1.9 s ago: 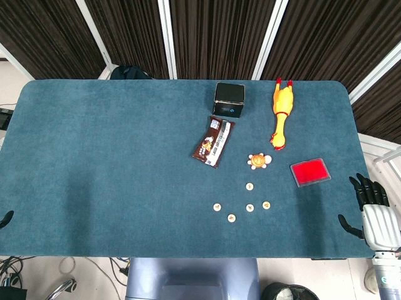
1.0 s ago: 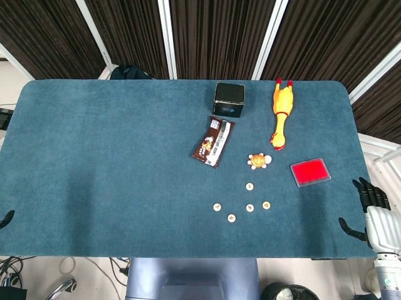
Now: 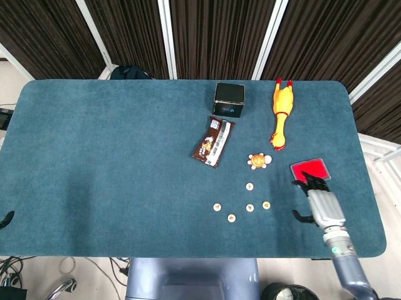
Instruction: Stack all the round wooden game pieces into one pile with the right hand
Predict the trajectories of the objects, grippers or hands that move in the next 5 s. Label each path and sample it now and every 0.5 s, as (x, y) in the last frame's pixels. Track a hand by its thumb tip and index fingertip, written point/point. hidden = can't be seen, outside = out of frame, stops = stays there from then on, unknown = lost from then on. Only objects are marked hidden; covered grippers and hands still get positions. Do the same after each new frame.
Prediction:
round wooden game piece: (266, 205) (266, 205) (266, 205) (266, 205) (266, 204) (264, 202) (250, 208) (247, 208) (250, 208) stops
right robot hand: (293, 211)/(293, 182) (269, 214)/(267, 191) (264, 216)/(263, 198) (265, 212)/(264, 199) (265, 209)/(265, 198) (264, 207)/(264, 197) (250, 213)/(249, 203) (247, 213)/(246, 203) (250, 212)/(249, 202) stops

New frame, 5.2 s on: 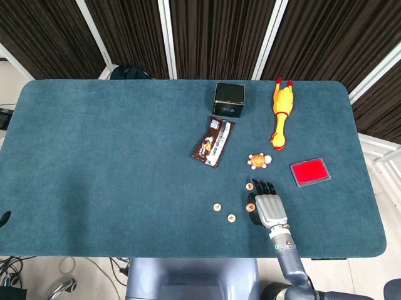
round wooden game piece: (249, 186) (249, 186) (249, 186) (249, 186) (249, 186) (249, 187) (244, 187) (247, 204) (249, 206) stops
right robot hand: (250, 212)/(249, 202) (247, 209)/(246, 196) (246, 194)/(243, 178) (247, 191)/(246, 179) (249, 191)/(249, 181) (249, 192)/(249, 182) (246, 192)/(245, 182) (249, 209)/(247, 200) (251, 211)/(250, 202) stops

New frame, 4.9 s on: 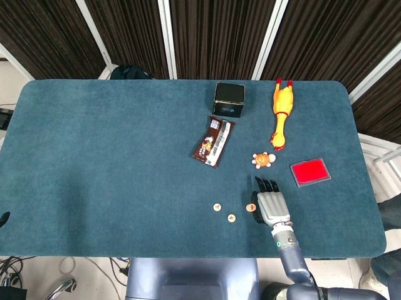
right robot hand: (253, 212)/(252, 202) (252, 212)/(251, 202) (252, 212)/(251, 202) (253, 212)/(250, 202) (247, 214)/(243, 198) (239, 219)/(235, 202) (237, 223)/(234, 207) (236, 223)/(232, 209) (236, 223)/(232, 211) stops

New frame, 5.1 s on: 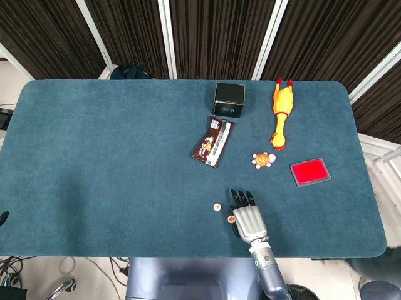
round wooden game piece: (231, 219) (231, 220) (231, 218) (236, 211) (246, 202) (251, 204) (252, 206) stops
right robot hand: (233, 224)/(231, 214) (232, 224)/(230, 215) (232, 223)/(230, 213) (237, 216)/(235, 206) (247, 207)/(245, 197) (252, 209)/(250, 199) (252, 211)/(251, 201) stops

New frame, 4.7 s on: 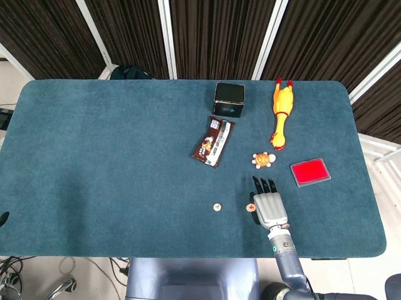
round wooden game piece: (217, 207) (217, 207) (217, 207) (217, 207) (217, 207) (217, 207) (217, 207) (217, 208) (216, 208) (224, 206) (240, 204)
right robot hand: (252, 212)/(251, 202) (252, 212)/(251, 202) (252, 212)/(250, 202) (250, 212)/(248, 202) (240, 213)/(237, 201) (227, 213)/(223, 199) (220, 212)/(217, 199) (219, 212)/(216, 202) (218, 212)/(216, 203) (226, 210)/(223, 201) (241, 208)/(239, 199)

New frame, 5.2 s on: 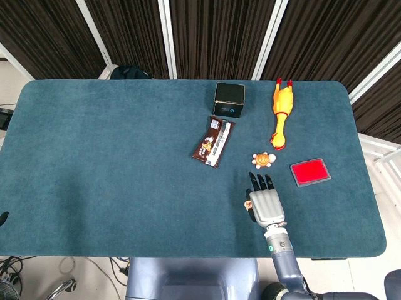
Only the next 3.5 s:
right robot hand: (249, 209)/(247, 199) (251, 210)/(250, 201) (253, 211)/(252, 201) (253, 211)/(252, 201) (254, 211)/(252, 201) (255, 211)/(253, 199) (270, 211)/(267, 189) (308, 220)/(311, 191)

